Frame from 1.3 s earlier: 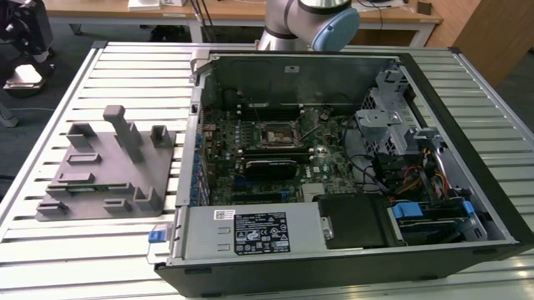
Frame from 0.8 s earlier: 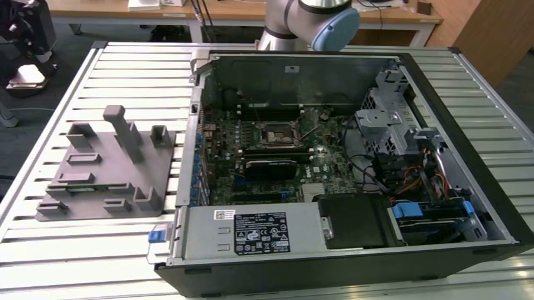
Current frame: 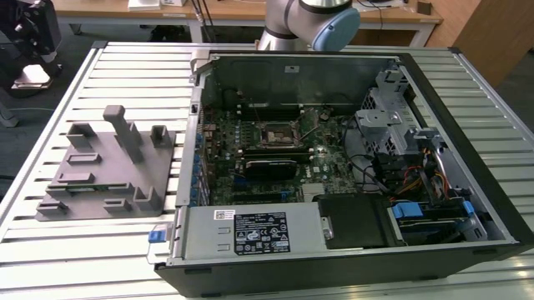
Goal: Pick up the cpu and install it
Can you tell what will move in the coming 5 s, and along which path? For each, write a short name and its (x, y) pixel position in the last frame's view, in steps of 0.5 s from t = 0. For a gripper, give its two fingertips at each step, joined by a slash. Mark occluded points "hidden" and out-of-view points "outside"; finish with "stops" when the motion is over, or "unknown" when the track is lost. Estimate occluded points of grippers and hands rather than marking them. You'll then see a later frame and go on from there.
square silver CPU: (33, 77) (36, 77) (41, 77) (48, 77) (58, 77) (76, 77) (94, 77) (112, 77) (128, 77) (142, 77) (152, 77)
gripper: (59, 84)/(27, 85) (62, 84)/(31, 85) (67, 84)/(36, 85) (72, 84)/(41, 85) (79, 84)/(48, 85) (92, 84)/(61, 85) (108, 84)/(77, 85) (132, 84)/(102, 85) (148, 84)/(118, 85) (163, 84)/(134, 85) (176, 84)/(147, 85)

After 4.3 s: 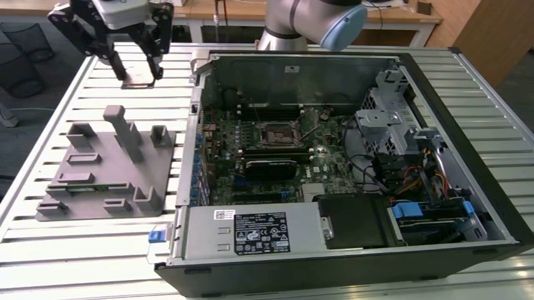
square silver CPU: (138, 77) (148, 77) (158, 77) (168, 77) (179, 77) (192, 77) (206, 77) (219, 77) (233, 77) (246, 77) (259, 77)
gripper: (157, 84)/(128, 85) (171, 84)/(142, 85) (181, 84)/(152, 85) (188, 84)/(159, 85) (196, 84)/(167, 85) (208, 84)/(180, 85) (221, 84)/(193, 85) (233, 84)/(205, 85) (246, 84)/(218, 85) (260, 84)/(232, 85) (273, 84)/(245, 85)

